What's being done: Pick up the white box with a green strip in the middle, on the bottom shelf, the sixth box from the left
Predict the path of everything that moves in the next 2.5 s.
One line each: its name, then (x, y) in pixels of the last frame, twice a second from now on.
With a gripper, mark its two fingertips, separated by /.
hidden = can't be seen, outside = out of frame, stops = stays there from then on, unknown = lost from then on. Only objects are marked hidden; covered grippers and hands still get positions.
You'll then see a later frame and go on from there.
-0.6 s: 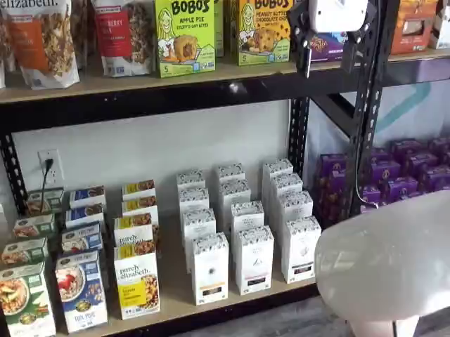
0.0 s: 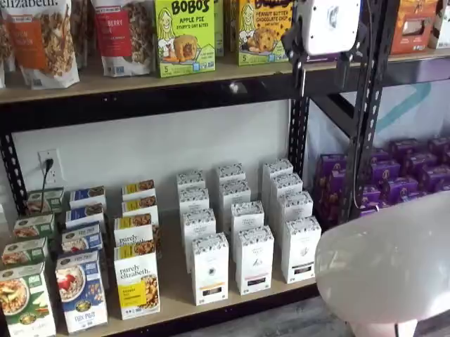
white two-finger gripper: (300, 96)/(341, 88) (291, 143)/(330, 134) (285, 182)/(321, 173) (282, 206)/(316, 198) (279, 230)/(311, 223) (277, 245)/(307, 237)

